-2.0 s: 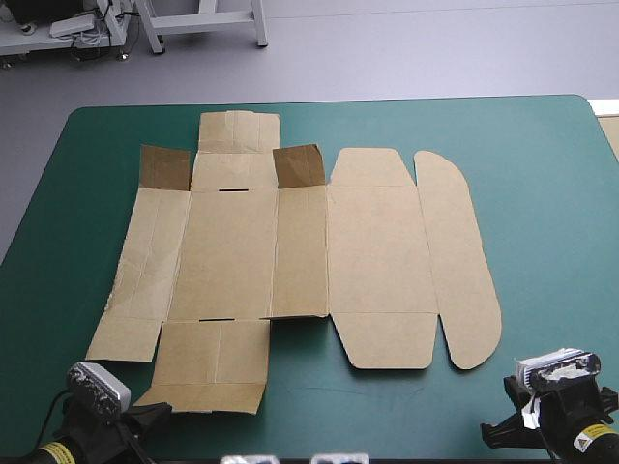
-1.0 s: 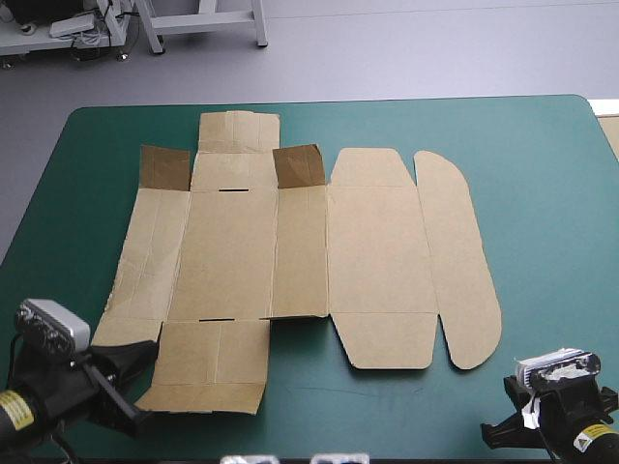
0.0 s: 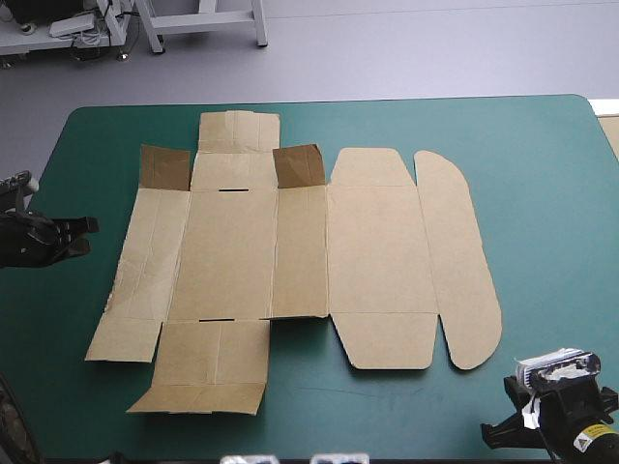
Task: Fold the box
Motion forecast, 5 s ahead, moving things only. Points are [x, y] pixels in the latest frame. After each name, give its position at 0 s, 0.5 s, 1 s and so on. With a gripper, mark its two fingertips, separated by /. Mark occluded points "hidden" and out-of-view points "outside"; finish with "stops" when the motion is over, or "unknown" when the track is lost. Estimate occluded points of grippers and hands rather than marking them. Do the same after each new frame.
brown cardboard box: [294, 259] [294, 259] [294, 259] [295, 259] [299, 259] [309, 262] [325, 274] [341, 287] [356, 303] [369, 317] [373, 324]
left gripper: [84, 242]/[88, 249] [103, 256]/[92, 267] [121, 270]/[96, 284] [143, 274]/[129, 284] [167, 267]/[162, 272] [180, 257]/[178, 262] [211, 220]/[212, 224] [243, 189]/[247, 193] [280, 199]/[283, 204] [313, 209]/[315, 214] [323, 215]/[323, 221]
right gripper: [508, 383]/[517, 381] [508, 383]/[517, 381] [508, 383]/[517, 381] [509, 382]/[518, 380] [511, 381]/[520, 379] [511, 381]/[520, 379] [511, 381]/[520, 379] [514, 373]/[524, 371] [537, 323]/[546, 320] [554, 259]/[562, 255] [533, 155]/[538, 151]

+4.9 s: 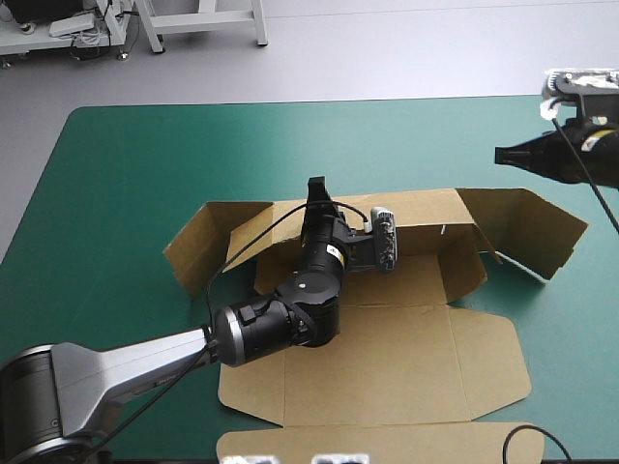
right gripper: [541, 151]/[546, 147] [502, 173]/[506, 168] [501, 207]/[504, 201] [501, 222]/[503, 216] [498, 230]/[500, 224] [490, 220]/[492, 214] [493, 211]/[495, 206] [494, 209]/[496, 204] [487, 226]/[488, 220] [468, 250]/[469, 243] [464, 259]/[465, 253]

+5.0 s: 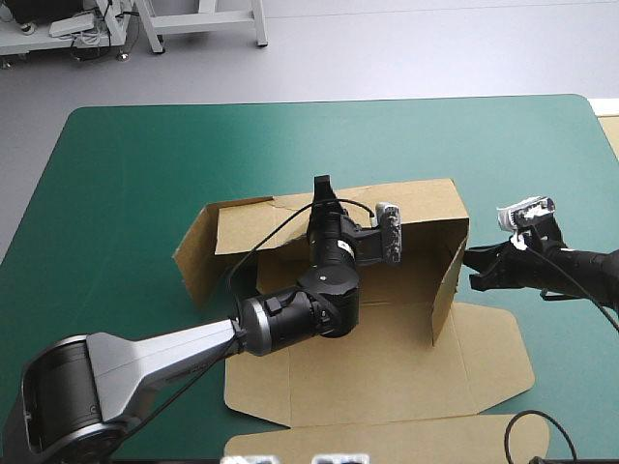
brown cardboard box: [366, 319] [365, 319] [365, 319] [365, 319] [366, 320] [365, 317] [355, 314] [335, 308] [317, 300] [317, 300] [317, 291]
left gripper: [328, 211]/[328, 217] [328, 211]/[328, 217] [329, 211]/[329, 220] [336, 223]/[335, 251] [346, 227]/[341, 261] [314, 186]/[310, 217] [139, 148]/[175, 158] [81, 157]/[108, 164] [88, 163]/[113, 169] [90, 165]/[110, 170] [79, 167]/[88, 172]
right gripper: [463, 260]/[464, 254] [447, 268]/[449, 263] [441, 241]/[445, 239] [448, 236]/[452, 234] [449, 237]/[454, 235] [450, 236]/[455, 234] [437, 228]/[445, 226] [411, 208]/[422, 206] [417, 181]/[437, 181] [423, 175]/[451, 177] [415, 197]/[436, 200]

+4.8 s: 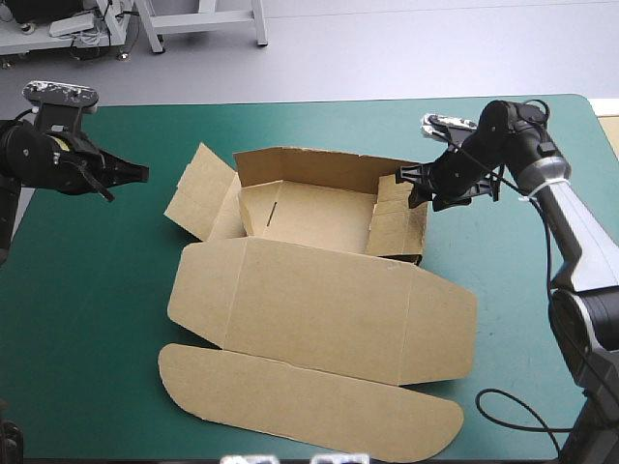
brown cardboard box: [317, 300] [316, 274] [313, 245] [300, 204] [304, 207] [329, 210] [337, 209] [339, 216] [338, 217] [336, 218] [329, 223]
left gripper: [95, 167]/[104, 172] [49, 166]/[57, 170] [16, 157]/[23, 162] [59, 115]/[61, 120] [118, 115]/[119, 121] [209, 96]/[210, 102] [233, 104]/[233, 112] [241, 114]/[241, 122] [239, 123]/[239, 131] [241, 126]/[241, 134] [234, 140]/[234, 148]
right gripper: [411, 204]/[435, 208] [421, 183]/[438, 186] [434, 158]/[446, 161] [462, 118]/[471, 124] [459, 119]/[468, 124] [441, 117]/[450, 123] [442, 116]/[451, 122] [434, 115]/[443, 121] [430, 120]/[439, 125] [425, 119]/[434, 124] [416, 122]/[425, 126]

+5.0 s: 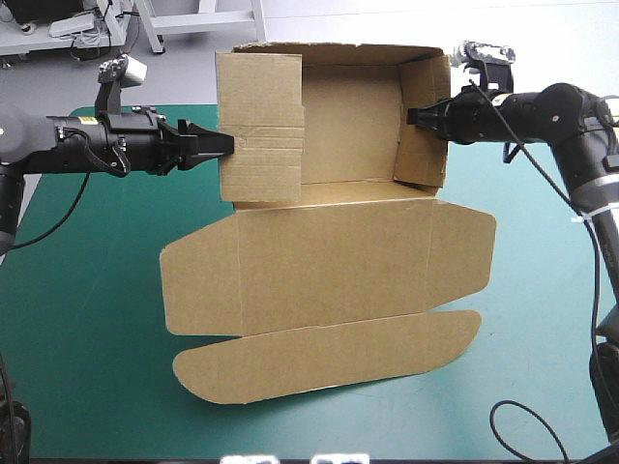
brown cardboard box: [329, 223] [316, 236] [323, 280] [339, 313] [337, 316] [335, 315] [334, 315] [335, 316] [357, 315] [465, 292] [521, 295]
left gripper: [233, 141]/[233, 149] [223, 158]/[218, 163] [243, 185]/[231, 187] [267, 211]/[254, 211] [278, 220]/[266, 218] [262, 170]/[245, 168] [232, 114]/[208, 112] [168, 108]/[145, 105] [145, 202]/[127, 198] [93, 304]/[79, 301] [75, 358]/[61, 357]
right gripper: [415, 122]/[424, 127] [399, 136]/[410, 140] [408, 176]/[418, 178] [415, 208]/[425, 209] [414, 221]/[427, 220] [423, 196]/[444, 195] [428, 179]/[458, 178] [415, 229]/[440, 229] [438, 234]/[448, 231] [558, 213]/[567, 214] [615, 237]/[616, 237]

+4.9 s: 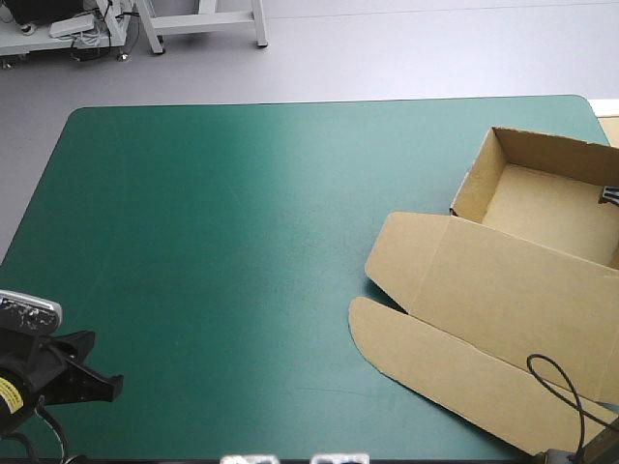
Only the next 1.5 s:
left gripper: [73, 356]/[60, 355] [83, 373]/[72, 372] [92, 391]/[83, 389] [99, 402]/[91, 400]
right gripper: [617, 232]/[617, 233] [584, 269]/[599, 267] [549, 306]/[579, 301] [526, 330]/[566, 324]

